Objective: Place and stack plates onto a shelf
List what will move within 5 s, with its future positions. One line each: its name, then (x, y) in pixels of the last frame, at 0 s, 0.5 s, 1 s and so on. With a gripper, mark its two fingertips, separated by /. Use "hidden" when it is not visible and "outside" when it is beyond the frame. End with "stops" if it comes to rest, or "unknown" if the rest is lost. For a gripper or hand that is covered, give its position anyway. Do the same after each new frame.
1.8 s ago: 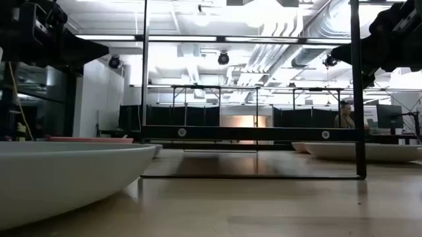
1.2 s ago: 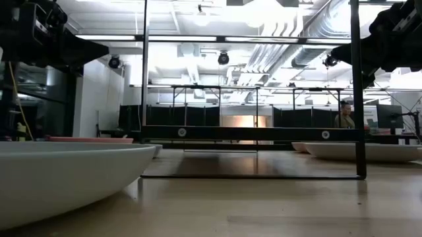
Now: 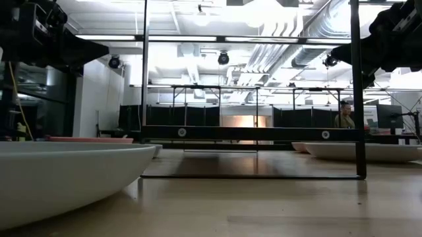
peach plate: (330, 147) (330, 147) (330, 147) (330, 147) (330, 147) (330, 147) (330, 147) (330, 147) (331, 147) (332, 145) (334, 132)
robot's right gripper: (334, 53)/(334, 53) (334, 53)/(334, 53) (334, 53)/(334, 53) (334, 53)/(334, 53) (334, 49)/(334, 49) (323, 44)/(323, 45) (312, 115)/(321, 119) (299, 128)/(308, 129) (307, 152)/(315, 151) (312, 152)/(313, 152) (316, 127)/(316, 127)

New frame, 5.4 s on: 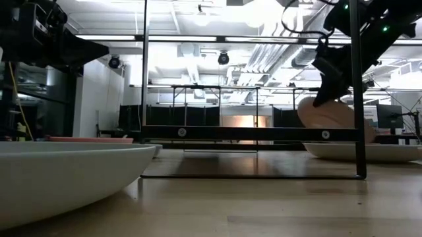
peach plate: (336, 122) (314, 95) (284, 92) (250, 104) (233, 111) (227, 116) (229, 121) (228, 123) stops
robot's right gripper: (315, 105)/(315, 105) (301, 70)/(301, 70) (278, 55)/(278, 55) (237, 90)/(237, 90) (223, 104)/(223, 104) (222, 112)/(222, 112) (216, 107)/(217, 106) (249, 89)/(250, 88) (283, 111)/(286, 112) (275, 130)/(276, 130) (270, 130)/(270, 130)

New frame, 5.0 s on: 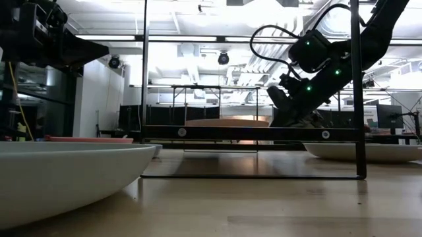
robot's left gripper: (109, 51)/(109, 51) (109, 51)/(109, 51) (109, 51)/(109, 51) (109, 51)/(109, 51) (109, 51)/(109, 51) (109, 51)/(109, 51) (111, 33)/(111, 33) (123, 79)/(128, 77) (112, 120)/(121, 122) (107, 137)/(116, 140) (103, 148)/(111, 152)
robot's right gripper: (270, 130)/(270, 130) (267, 128)/(267, 128) (265, 127)/(265, 127) (264, 125)/(264, 125) (271, 96)/(271, 96) (287, 83)/(287, 83) (293, 84)/(293, 84) (288, 67)/(288, 67) (290, 75)/(290, 75) stops

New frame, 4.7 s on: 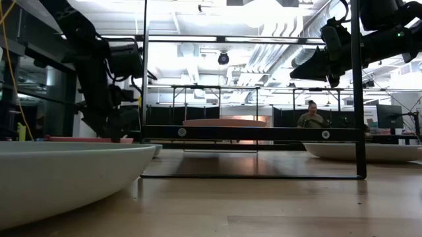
pink plate: (91, 144) (92, 141) (112, 119) (152, 89) (213, 83) (219, 104) (223, 118) stops
robot's left gripper: (107, 140)/(116, 144) (105, 147)/(109, 150) (116, 114)/(116, 114) (154, 69)/(154, 69) (204, 88)/(204, 88) (216, 107)/(216, 107) (220, 108)/(219, 110) (217, 86)/(216, 90) (197, 53)/(199, 49) (178, 41)/(179, 34) (177, 45)/(178, 39)
robot's right gripper: (290, 75)/(290, 75) (290, 75)/(290, 75) (291, 76)/(291, 76) (291, 76)/(291, 76) (292, 79)/(292, 79) (293, 82)/(293, 82) (293, 81)/(293, 81) (293, 81)/(293, 81) (299, 96)/(301, 99) (339, 126)/(346, 128) (354, 145)/(362, 143)

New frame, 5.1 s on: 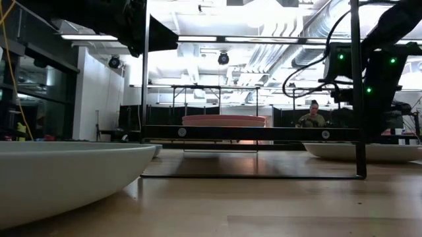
large white plate: (363, 152) (360, 145) (336, 150) (348, 145) (349, 124) (324, 97) (295, 100) (263, 108) (250, 108) (252, 113) (252, 112)
robot's right gripper: (356, 148)/(364, 146) (360, 154)/(367, 151) (359, 149)/(360, 149) (361, 131)/(361, 131) (361, 98)/(361, 98) (336, 65)/(336, 65) (305, 81)/(305, 81) (278, 95)/(278, 95) (261, 80)/(263, 84) (284, 82)/(286, 88) (335, 116)/(335, 116)

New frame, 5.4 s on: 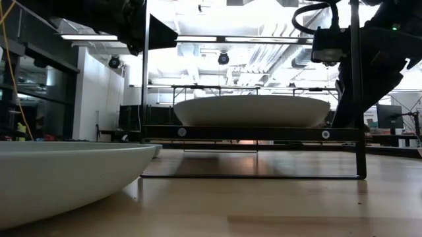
large white plate: (252, 112) (244, 112) (236, 111) (232, 111) (230, 111) (232, 111) (236, 112) stops
black metal shelf: (251, 95) (246, 95) (242, 95) (239, 95) stops
robot's left gripper: (176, 43)/(177, 37) (176, 44)/(177, 38) (176, 45)/(177, 39) (176, 45)/(177, 39) (175, 46)/(177, 40) (175, 46)/(177, 41) (174, 49)/(176, 44) (174, 49)/(176, 44) (172, 55)/(173, 51) (172, 55)/(173, 50) (171, 58)/(172, 53)
robot's right gripper: (334, 130)/(334, 130) (322, 119)/(322, 119) (314, 112)/(314, 112) (301, 101)/(301, 101) (259, 92)/(259, 92) (252, 114)/(252, 114) (251, 117)/(251, 117) (249, 116)/(249, 116) (272, 100)/(272, 100) (316, 113)/(316, 113) (309, 114)/(309, 114)

